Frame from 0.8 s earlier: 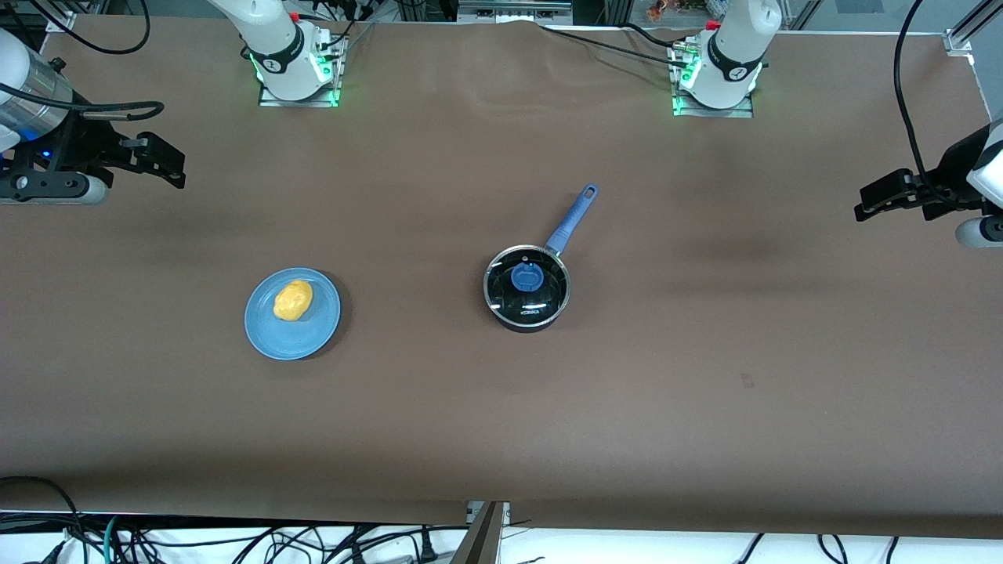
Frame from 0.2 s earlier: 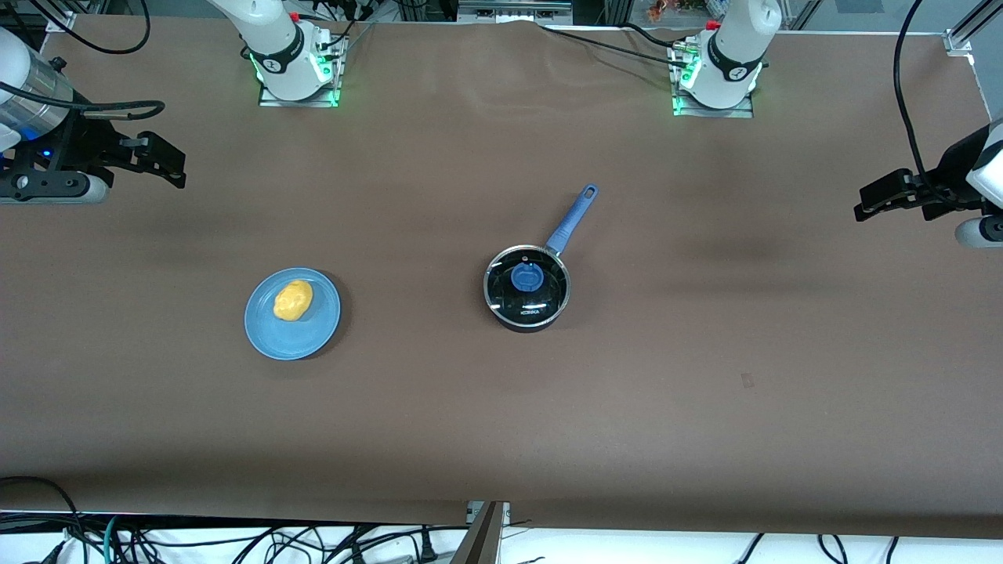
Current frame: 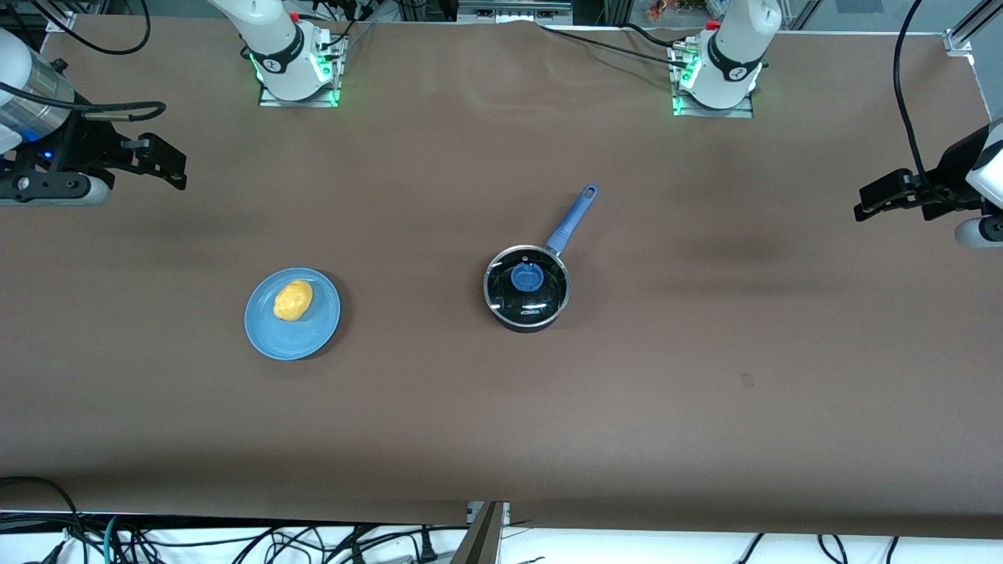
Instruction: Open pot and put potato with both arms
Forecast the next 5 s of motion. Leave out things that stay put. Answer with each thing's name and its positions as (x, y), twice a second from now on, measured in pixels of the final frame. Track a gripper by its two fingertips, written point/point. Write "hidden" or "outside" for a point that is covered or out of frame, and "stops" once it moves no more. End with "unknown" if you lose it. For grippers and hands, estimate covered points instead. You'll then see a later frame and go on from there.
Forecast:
yellow potato: (293, 299) (293, 299) (293, 299) (293, 299) (293, 299) (293, 299) (293, 299) (293, 299) (293, 299) (323, 291) (385, 275)
glass lid with blue knob: (527, 285) (527, 285) (527, 285) (527, 285) (527, 285) (527, 285) (527, 285) (527, 284) (536, 290) (594, 300) (697, 308)
robot's left gripper: (858, 214)/(922, 213) (819, 220)/(881, 220) (694, 244)/(750, 236) (573, 279)/(622, 267) (519, 282)/(565, 271) (506, 275)/(549, 266) (501, 276)/(544, 268) (511, 277)/(538, 273) (514, 278)/(534, 275) (594, 309)/(617, 307) (735, 314)/(757, 316)
robot's right gripper: (115, 184)/(181, 184) (186, 244)/(241, 243) (252, 301)/(301, 295) (160, 229)/(220, 228) (87, 152)/(151, 147) (98, 164)/(161, 158) (138, 221)/(195, 215) (238, 292)/(282, 287) (265, 303)/(306, 300) (275, 306)/(311, 305) (291, 306)/(323, 307)

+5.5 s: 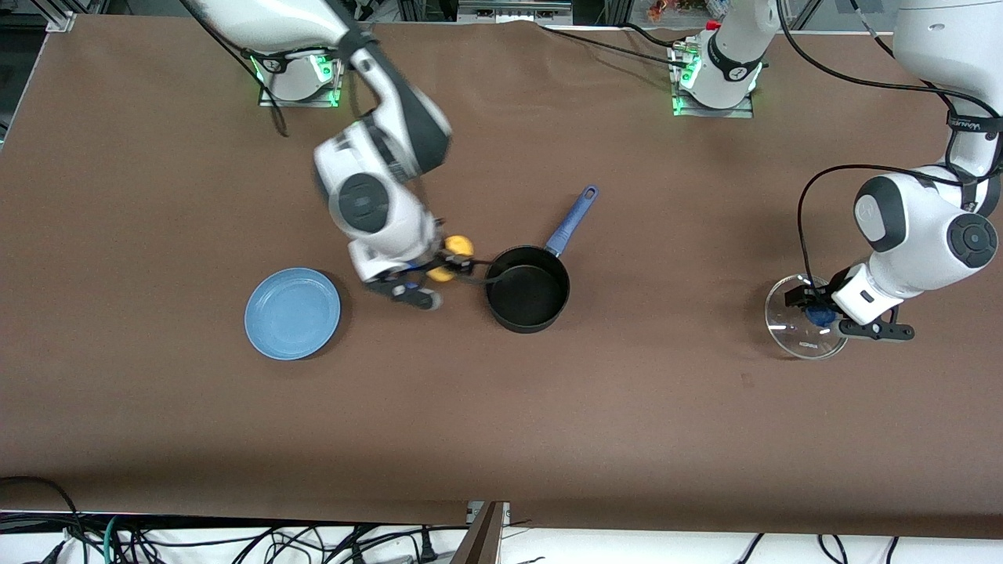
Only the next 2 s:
yellow potato: (451, 257) (486, 276) (520, 295) (539, 306) (539, 306)
robot's left gripper: (798, 310)/(818, 311) (795, 300)/(814, 301) (794, 305)/(828, 307) (833, 294)/(880, 299) (908, 253)/(967, 258)
robot's right gripper: (429, 259)/(462, 270) (506, 260)/(536, 273) (481, 274)/(521, 293) (337, 280)/(388, 295) (168, 193)/(224, 198)

